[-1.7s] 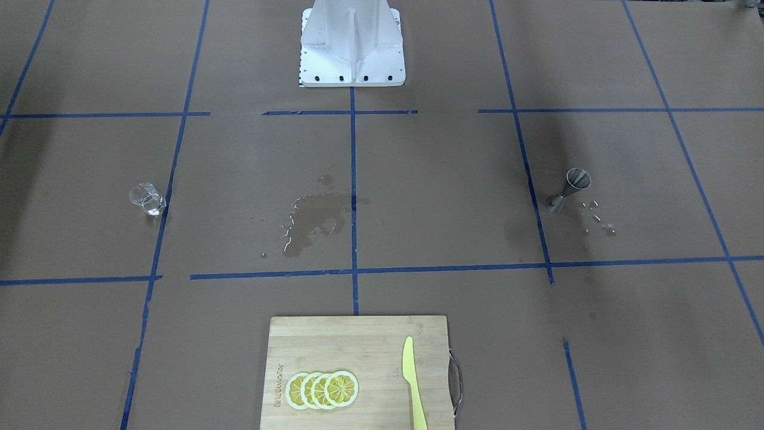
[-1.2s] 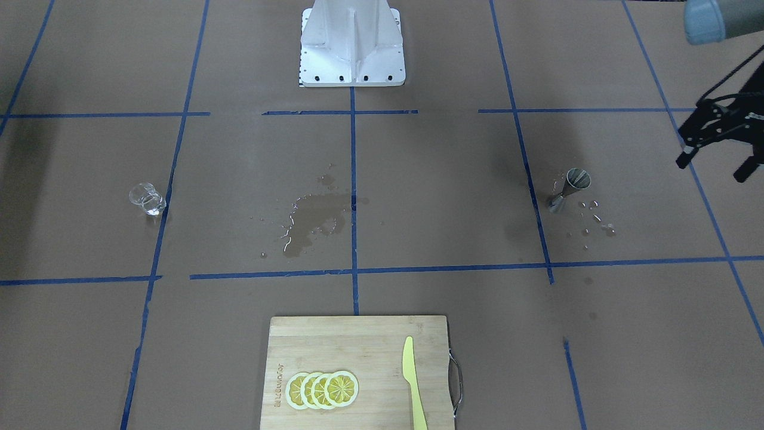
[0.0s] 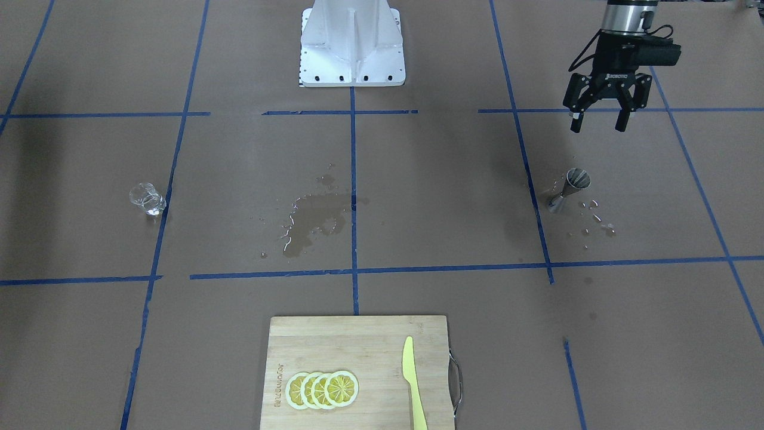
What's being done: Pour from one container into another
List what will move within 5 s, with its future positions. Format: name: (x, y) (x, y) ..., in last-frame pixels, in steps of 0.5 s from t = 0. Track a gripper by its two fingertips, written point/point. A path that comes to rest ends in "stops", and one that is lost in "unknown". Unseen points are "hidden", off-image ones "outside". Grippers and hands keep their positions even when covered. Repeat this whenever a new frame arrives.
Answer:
steel jigger: (571, 189) (571, 189) (571, 189) (571, 189) (571, 189) (571, 189) (571, 189) (571, 188) (560, 177) (549, 167) (535, 157)
robot's left gripper: (619, 132)/(578, 132) (598, 148)/(560, 154) (590, 172)/(553, 180) (589, 180)/(552, 188) (582, 191)/(549, 200) (581, 195)/(552, 202) (576, 199)/(561, 202) (575, 195)/(566, 197) (572, 183)/(562, 184) (563, 175)/(553, 175) (534, 172)/(524, 171)
robot's right gripper: outside outside outside outside outside outside outside outside outside (41, 172)/outside (88, 148)/(40, 157)

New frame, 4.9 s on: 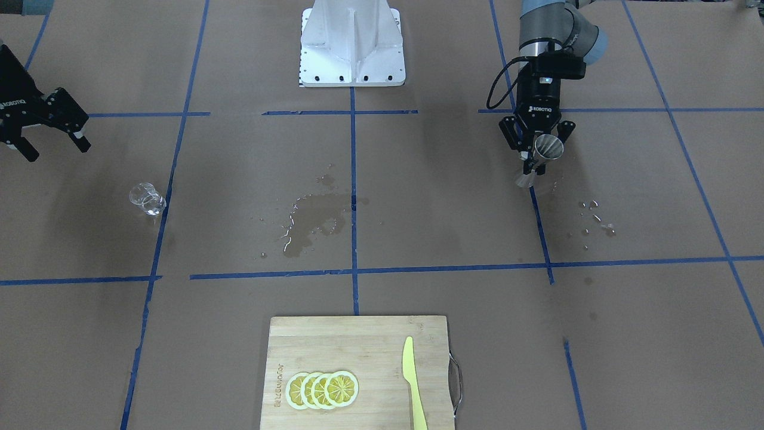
steel jigger: (541, 159) (512, 151) (484, 142) (475, 140) (475, 142) (474, 145) (469, 146) (455, 143) (437, 145) (416, 149) (394, 154)
small clear glass cup: (147, 199) (147, 199) (147, 199) (147, 199) (147, 199) (148, 199) (153, 195) (166, 183) (191, 171) (225, 160) (259, 150)
robot's left gripper: (541, 174)/(530, 173) (507, 165)/(496, 163) (475, 155)/(465, 151) (473, 157)/(463, 154) (473, 160)/(463, 157) (473, 162)/(462, 158) (470, 163)/(460, 159) (464, 161)/(454, 157) (420, 158)/(410, 152) (399, 168)/(390, 162) (394, 172)/(385, 166)
robot's right gripper: (84, 151)/(36, 160) (117, 155)/(70, 158) (145, 167)/(100, 165) (163, 191)/(119, 190) (170, 203)/(127, 201) (169, 207)/(130, 205) (164, 209)/(140, 208) (179, 193)/(153, 195) (211, 181)/(184, 186) (272, 160)/(245, 170) (286, 154)/(261, 165)

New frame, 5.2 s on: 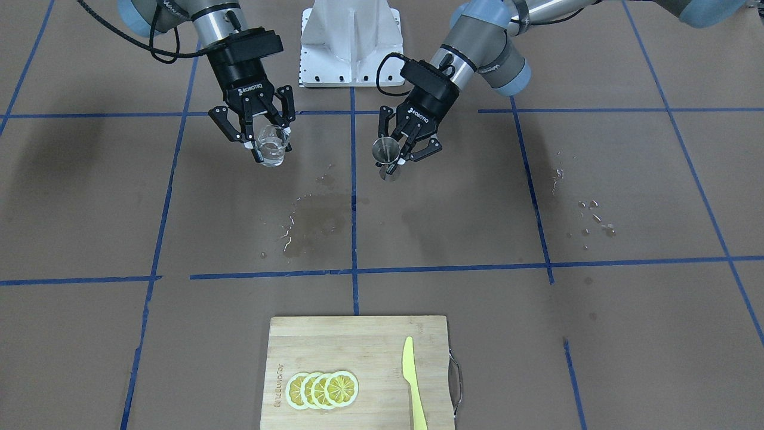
steel jigger: (387, 155) (371, 157) (356, 158) (342, 159) (338, 156) (333, 154) stops
small clear glass cup: (271, 146) (279, 144) (288, 142) (295, 141) (295, 148) (295, 153) (297, 152) (300, 149) (302, 146) (303, 142) (302, 139)
robot's left gripper: (388, 172)/(380, 166) (361, 173)/(353, 166) (349, 175)/(342, 169) (346, 175)/(339, 168) (342, 171)/(335, 165) (335, 169)/(328, 163) stops
robot's right gripper: (286, 152)/(262, 162) (307, 145)/(284, 154) (311, 141)/(291, 151) (302, 146)/(282, 156) (300, 156)/(281, 165) (304, 161)/(286, 169) (302, 162)/(286, 170) (306, 157)/(292, 163) (307, 153)/(298, 155) stops

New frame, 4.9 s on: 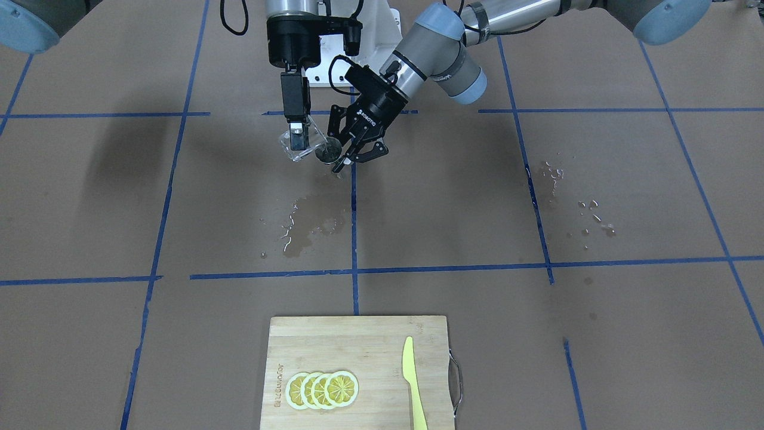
steel jigger: (331, 154) (331, 155) (332, 155) (333, 155) (335, 155) (338, 154) (356, 158) (377, 163) (410, 170) (485, 184) (537, 187)
small clear glass cup: (302, 140) (303, 137) (303, 134) (305, 127) (304, 122) (302, 119) (268, 122) (227, 127) (188, 133) (161, 144) (147, 155)
robot's left gripper: (334, 170)/(327, 163) (335, 170)/(328, 164) (335, 171)/(329, 164) (336, 171)/(329, 164) (337, 170)/(330, 164) (339, 169)/(332, 163) (343, 171)/(336, 164) (360, 179)/(352, 173) (407, 187)/(399, 181) (484, 202)/(475, 197) (543, 206)/(532, 203)
robot's right gripper: (302, 151)/(298, 151) (299, 150)/(297, 148) (301, 146)/(299, 144) (305, 138)/(301, 135) (307, 132)/(296, 129) (306, 132)/(287, 130) (290, 137)/(261, 138) (246, 137)/(212, 140) (199, 146)/(165, 148) (165, 158)/(131, 158) (164, 175)/(134, 174)

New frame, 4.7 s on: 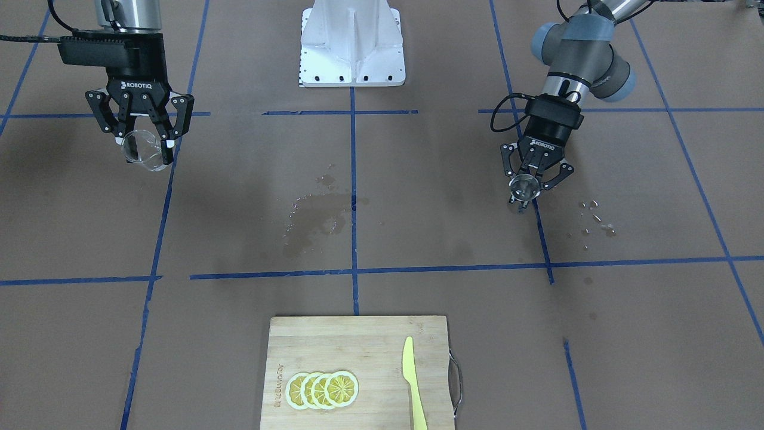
steel jigger: (523, 191) (551, 184) (579, 176) (601, 170) (573, 172) (560, 175) stops
small clear glass cup: (147, 149) (146, 160) (146, 171) (146, 180) (151, 178) (155, 176) (161, 173) (170, 169) stops
robot's left gripper: (520, 206)/(510, 203) (557, 205)/(546, 203) (616, 199)/(606, 199) (600, 183)/(591, 183) (572, 184)/(563, 184) (555, 189)/(546, 189) (554, 189)/(545, 189) (554, 189)/(545, 189) (556, 189)/(546, 189) (558, 188)/(543, 188) (565, 185)/(533, 184)
robot's right gripper: (164, 163)/(132, 162) (162, 189)/(134, 189) (158, 199)/(131, 200) (161, 192)/(135, 193) (167, 189)/(141, 190) (171, 187)/(146, 188) (176, 185)/(151, 186) (184, 181)/(159, 182) stops

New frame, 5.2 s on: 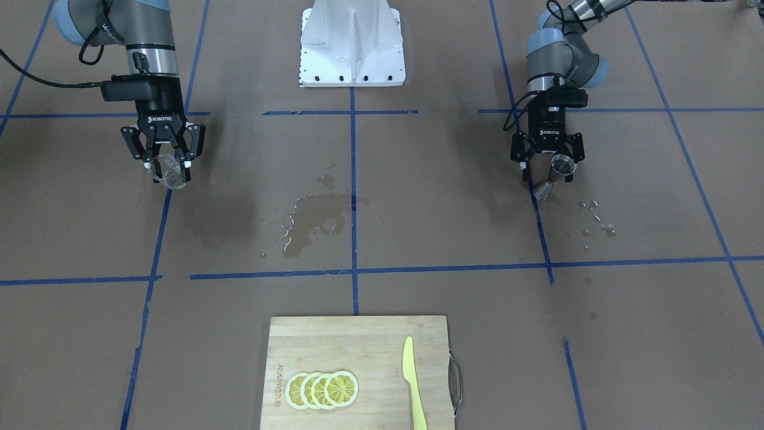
small clear glass cup: (171, 171) (167, 176) (164, 179) (161, 181) (159, 184) (159, 182) (158, 180) (154, 180) stops
robot's left gripper: (567, 182)/(528, 181) (568, 178)/(529, 176) (578, 165)/(539, 161) (561, 158)/(524, 150) (559, 144)/(522, 133) (564, 131)/(528, 117) (567, 130)/(530, 115) (569, 121)/(532, 106) (571, 114)/(533, 100) (568, 109)/(531, 94) (569, 107)/(531, 92)
robot's right gripper: (185, 183)/(160, 184) (180, 187)/(154, 188) (176, 192)/(151, 191) (173, 196)/(148, 195) (171, 196)/(147, 195) (172, 193)/(149, 192) (170, 192)/(147, 191) (170, 191)/(144, 190) (179, 187)/(136, 184) (171, 186)/(127, 182) (168, 176)/(124, 173)

